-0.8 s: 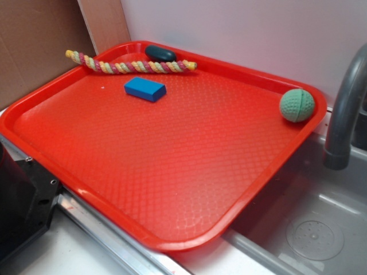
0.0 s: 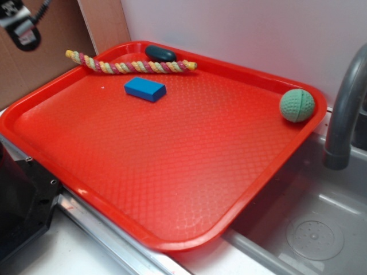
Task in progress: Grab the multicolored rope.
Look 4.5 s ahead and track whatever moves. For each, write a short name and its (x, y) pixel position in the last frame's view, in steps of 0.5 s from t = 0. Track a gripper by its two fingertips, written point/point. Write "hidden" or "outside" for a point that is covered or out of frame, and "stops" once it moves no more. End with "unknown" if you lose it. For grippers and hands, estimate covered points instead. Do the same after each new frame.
multicolored rope: (131, 67) (131, 67) (131, 67) (131, 67) (131, 68) (131, 68) (131, 68) (129, 69) (120, 77) (97, 60)
robot's right gripper: (12, 21)/(32, 41) (62, 50)/(73, 69) (104, 55)/(111, 75) (126, 61)/(130, 81) (130, 65)/(134, 82) (132, 67)/(135, 80) (135, 71)/(137, 78) (134, 71)/(135, 79) (126, 76)/(127, 84) (91, 50)/(96, 57)

